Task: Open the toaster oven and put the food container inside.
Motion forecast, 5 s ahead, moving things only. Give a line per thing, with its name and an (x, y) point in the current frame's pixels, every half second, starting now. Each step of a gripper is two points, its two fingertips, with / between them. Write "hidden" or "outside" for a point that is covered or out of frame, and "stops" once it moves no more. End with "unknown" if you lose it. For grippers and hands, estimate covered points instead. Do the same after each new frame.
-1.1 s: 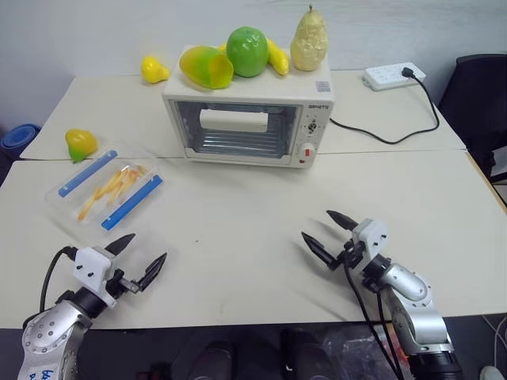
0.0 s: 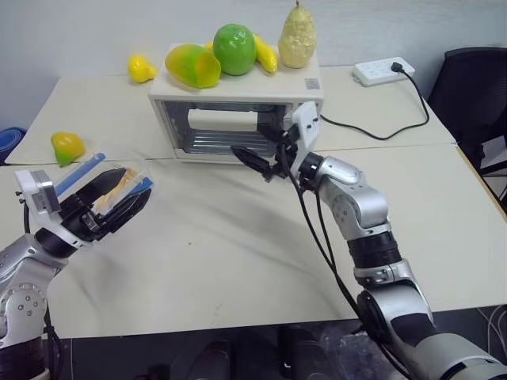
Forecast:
glass toaster oven door with white handle: (224, 132) (225, 149) (226, 169) (226, 185) (231, 188) (230, 189) (225, 190) (223, 190) (223, 189) stops
clear food container with blue clips: (94, 196) (94, 196) (94, 196) (96, 196) (103, 192) (101, 193) (93, 197) (131, 186) (178, 173) (217, 164) (222, 173)
left gripper: (126, 169)/(151, 188) (146, 156)/(162, 170) (172, 145)/(177, 151) (191, 184)/(192, 187) (98, 219)/(116, 218) (54, 225)/(71, 226) (86, 207)/(82, 215) (114, 196)/(114, 199) (151, 178)/(151, 181) (175, 164)/(175, 167) (143, 164)/(144, 166)
right gripper: (231, 146)/(256, 125) (234, 182)/(256, 157) (242, 222)/(257, 192) (288, 254)/(303, 221) (281, 236)/(296, 199) (270, 231)/(285, 191) (265, 234)/(280, 192) (272, 235)/(288, 195) (278, 237)/(297, 200) (283, 238)/(303, 204) (277, 237)/(295, 205)

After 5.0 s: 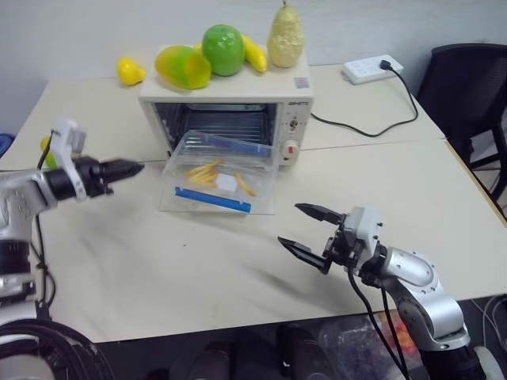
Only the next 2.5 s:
glass toaster oven door with white handle: (219, 190) (232, 189) (220, 189) (215, 190) (215, 191) (215, 156)
clear food container with blue clips: (222, 173) (235, 158) (221, 133) (215, 131) (215, 131) (220, 131)
left gripper: (143, 164)/(144, 166) (193, 186)/(195, 190) (215, 158)/(216, 161) (188, 167)/(190, 173) (143, 201)/(154, 230) (120, 196)/(142, 219)
right gripper: (277, 237)/(295, 205) (252, 203)/(257, 194) (251, 163)/(253, 160) (271, 173)/(273, 169) (280, 214)/(282, 211) (279, 164)/(281, 160)

